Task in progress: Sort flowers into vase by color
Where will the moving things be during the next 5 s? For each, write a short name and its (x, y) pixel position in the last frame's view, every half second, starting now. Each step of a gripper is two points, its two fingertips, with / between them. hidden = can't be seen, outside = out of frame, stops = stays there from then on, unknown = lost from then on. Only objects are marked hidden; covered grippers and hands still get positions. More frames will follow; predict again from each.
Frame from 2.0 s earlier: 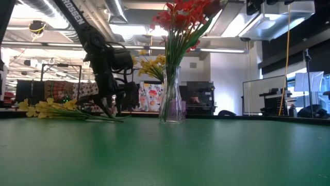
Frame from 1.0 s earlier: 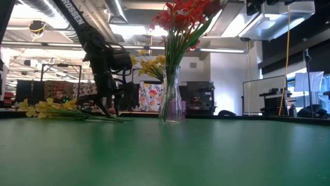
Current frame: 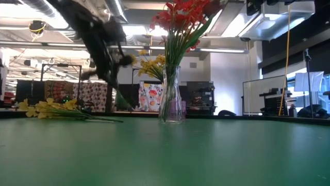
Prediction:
red tulip with green leaves: (113, 89) (105, 104) (98, 115) (98, 115) (98, 115) (100, 115) (104, 111) hidden hidden hidden hidden
robot's left gripper: (116, 93)/(116, 93) (119, 50)/(119, 50) (107, 79)/(108, 79) (97, 107)/(103, 107) (95, 107)/(105, 107) (94, 117)/(104, 118) (105, 116)/(105, 116) (109, 77)/(109, 77) outside outside outside

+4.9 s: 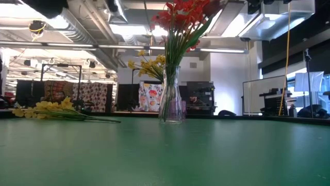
red tulip with green leaves: hidden (153, 10) (159, 19) (163, 32) (164, 35) (166, 40) (169, 44) (166, 45) stops
robot's left gripper: outside outside outside (166, 6)/(166, 6) (168, 5)/(168, 5) (173, 16)/(173, 16) (171, 27)/(173, 26) (156, 28)/(162, 26) (128, 42)/(137, 35) (67, 90)/(84, 86) (56, 99)/(76, 96)

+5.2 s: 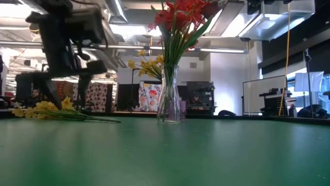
yellow flower bunch: (59, 112) (64, 111) (90, 112) (93, 112) (96, 112) (103, 79) (111, 45) (119, 12) hidden hidden hidden
robot's left gripper: (61, 107)/(82, 104) (63, 122)/(85, 121) (81, 118)/(97, 118) (90, 100)/(105, 100) (88, 116)/(106, 114) (86, 119)/(93, 119) (88, 86)/(88, 86) (110, 32)/(110, 32) outside outside outside

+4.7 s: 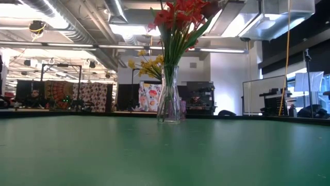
yellow flower bunch: hidden hidden hidden hidden hidden hidden hidden hidden (184, 40) (177, 52) (171, 63)
robot's left gripper: outside outside outside outside outside outside (120, 2)/(126, 0) (125, 37)/(128, 36) (127, 44)/(130, 42) (128, 44)/(129, 43) (128, 45)/(128, 45)
robot's right gripper: outside outside outside outside outside outside (195, 3)/(195, 3) (197, 31)/(197, 31) (185, 60)/(185, 60) (178, 73)/(178, 73) (176, 77)/(176, 77)

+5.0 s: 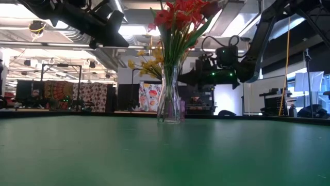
yellow flower bunch: (171, 63) (167, 64) (163, 64) (161, 65) stops
robot's left gripper: (128, 45)/(128, 45) (128, 46)/(128, 46) (126, 50)/(127, 50) (126, 51)/(126, 51) (126, 50)/(126, 50) (117, 28)/(117, 28) (114, 14)/(114, 14) (100, 23)/(100, 23) (96, 28)/(96, 28) (96, 24)/(96, 24) (94, 31)/(94, 31)
robot's right gripper: (176, 77)/(176, 77) (176, 87)/(176, 87) (175, 84)/(176, 89) (179, 80)/(180, 86) (192, 75)/(194, 81) (213, 60)/(214, 62) (238, 34)/(238, 34) (254, 34)/(254, 34) (253, 35)/(253, 35) (254, 34)/(254, 34) (257, 44)/(257, 44)

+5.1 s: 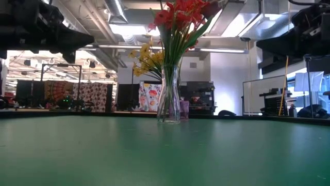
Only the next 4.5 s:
robot's left gripper: (94, 36)/(94, 36) (91, 43)/(91, 43) stops
robot's right gripper: (257, 45)/(257, 45) (257, 52)/(257, 52) (255, 56)/(255, 56) stops

